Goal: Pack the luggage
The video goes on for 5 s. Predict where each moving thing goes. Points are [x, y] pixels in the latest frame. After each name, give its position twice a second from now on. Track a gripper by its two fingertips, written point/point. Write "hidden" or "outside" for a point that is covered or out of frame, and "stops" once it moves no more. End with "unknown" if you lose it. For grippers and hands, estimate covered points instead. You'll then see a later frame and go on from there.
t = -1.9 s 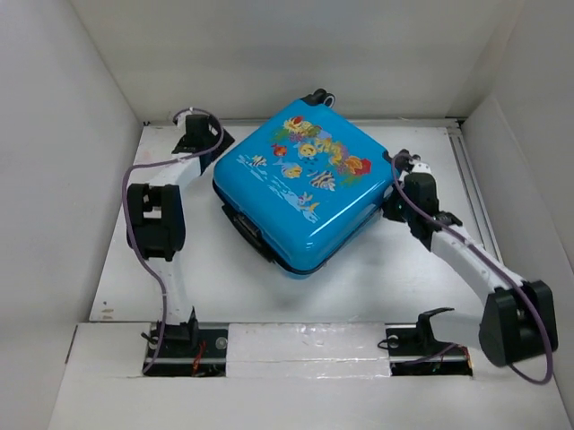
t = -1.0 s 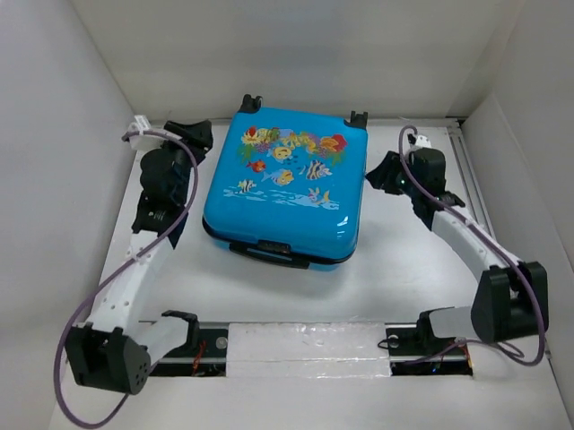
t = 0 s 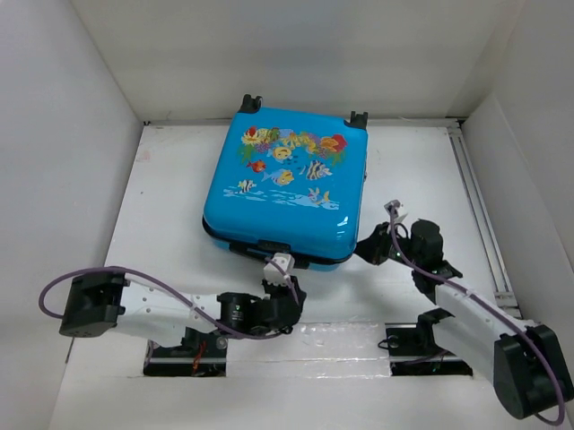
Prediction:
blue suitcase with fish print: [287, 185] [283, 185] [283, 185] [282, 184] [285, 178] [289, 175] [291, 175] [293, 175] [293, 176] [294, 177] [296, 173]
robot's left gripper: [299, 290]/[305, 291] [279, 269]/[287, 268] [282, 270]/[291, 268] [292, 270]/[299, 268] [298, 261]/[306, 260] [308, 255]/[317, 255] [290, 255]/[312, 254] [209, 206]/[220, 196] [180, 215]/[189, 201] [201, 203]/[202, 201] [218, 211]/[220, 209]
robot's right gripper: [348, 247]/[349, 246] [339, 248]/[343, 246] [341, 245]/[348, 240] [340, 238]/[340, 238] [336, 249]/[336, 249] [326, 257]/[326, 257] [313, 263]/[313, 263] [307, 269]/[307, 269] [309, 272]/[309, 272] [309, 271]/[309, 271] [329, 253]/[329, 253]

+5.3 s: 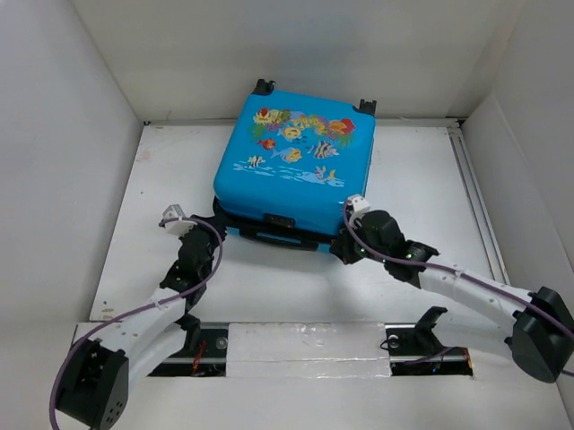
blue suitcase with fish print: [295, 168] [329, 176] [333, 178] [332, 185] [332, 185] [322, 177] [311, 175] [302, 177] stops
robot's left gripper: [220, 218]/[222, 217] [252, 228]/[254, 226] [256, 232]/[258, 231] [234, 226]/[255, 214] [222, 166]/[246, 148] [228, 200]/[245, 184] [227, 226]/[241, 212] [217, 179]/[241, 161] [200, 111]/[219, 89] [209, 122]/[220, 99] [223, 127]/[226, 106]
robot's right gripper: [328, 250]/[328, 250] [306, 254]/[306, 254] [285, 252]/[285, 252] [290, 237]/[290, 237] [435, 178]/[435, 178] [388, 187]/[391, 188] [352, 153]/[358, 153] [362, 135]/[377, 135] [349, 176]/[362, 172] [341, 210]/[355, 202] [335, 224]/[348, 215]

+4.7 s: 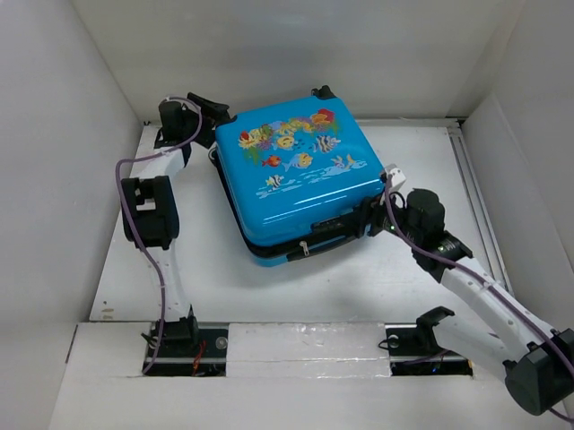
blue suitcase with fish print: [300, 178] [300, 178] [297, 178] [294, 178] [294, 178] [290, 179] [284, 180] stops
robot's left gripper: [220, 131]/[227, 107] [225, 122]/[224, 108] [213, 120]/[213, 106] [207, 119]/[209, 104] [207, 111]/[209, 95] [197, 135]/[199, 119] [193, 134]/[194, 118] [185, 148]/[185, 132] [186, 153]/[185, 137] [185, 133]/[184, 116] [186, 154]/[185, 137]
robot's right gripper: [339, 217]/[352, 209] [335, 232]/[344, 226] [319, 262]/[329, 253] [311, 258]/[324, 246] [307, 260]/[321, 248] [304, 250]/[310, 245] [299, 254]/[299, 254] [326, 226]/[326, 226] [327, 232]/[337, 226] [331, 230]/[344, 223] [326, 235]/[333, 230]

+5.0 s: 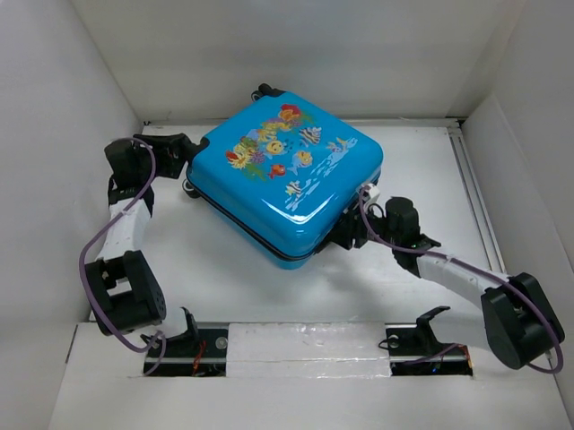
blue suitcase with fish print: [283, 176] [283, 175] [282, 174] [282, 173] [282, 173] [282, 173] [282, 173] [286, 170] [297, 167] stops
robot's left gripper: [186, 154]/[184, 137] [187, 154]/[186, 137] [187, 154]/[186, 138] [181, 146]/[183, 122] [188, 85]/[198, 75] [232, 212]/[234, 211] [243, 250]/[244, 249] [281, 260]/[282, 259] [305, 248]/[309, 248] [230, 208]/[251, 193] [198, 169]/[199, 144]
robot's right gripper: [326, 234]/[332, 230] [321, 234]/[324, 231] [316, 234]/[317, 233] [318, 239]/[318, 239] [316, 240]/[319, 238] [312, 240]/[315, 238] [315, 237]/[316, 236] [312, 246]/[312, 246] [309, 249]/[309, 249] [306, 252]/[306, 252] [303, 256]/[303, 256]

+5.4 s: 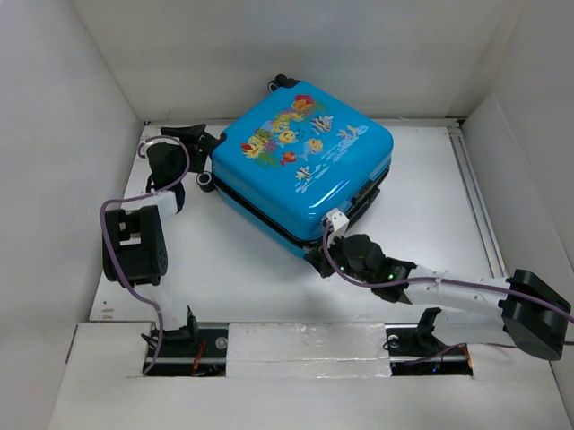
blue suitcase with fish print: [300, 168] [298, 169] [289, 168] [287, 172] [301, 167] [315, 162] [321, 161] stops
robot's left gripper: [206, 150]/[204, 126] [210, 142]/[207, 128] [188, 178]/[185, 166] [201, 203]/[204, 193] [225, 201]/[234, 195] [266, 203]/[276, 200] [286, 211]/[297, 208] [223, 164]/[242, 147] [207, 168]/[212, 145] [214, 148]/[217, 127] [222, 144]/[223, 132]
robot's right gripper: [303, 257]/[303, 257] [303, 257]/[303, 257] [328, 250]/[328, 250] [320, 244]/[320, 244] [337, 223]/[337, 223] [322, 235]/[322, 235] [305, 247]/[305, 247] stops

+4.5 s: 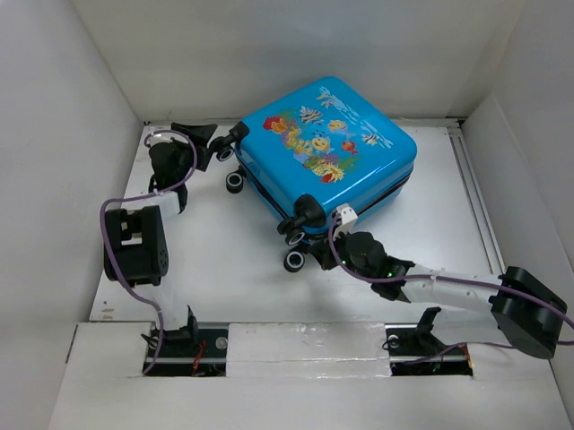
blue suitcase with fish print: [322, 160] [322, 160] [308, 161] [305, 158] [318, 156] [330, 155] [333, 155] stops
robot's left gripper: [213, 147]/[216, 126] [221, 145]/[223, 132] [213, 159]/[212, 149] [229, 198]/[233, 190] [275, 210]/[282, 204] [287, 213]/[295, 209] [296, 221]/[313, 217] [307, 238]/[320, 239] [336, 240]/[344, 242] [338, 237]/[344, 238] [343, 243]/[350, 243]
robot's right gripper: [307, 248]/[307, 248] [307, 248]/[307, 248] [317, 249]/[317, 249] [357, 216]/[357, 216] [327, 218]/[327, 218] [285, 232]/[285, 232] [297, 237]/[297, 237] [332, 241]/[332, 241] [334, 242]/[334, 242] [329, 237]/[329, 237] [327, 233]/[328, 233]

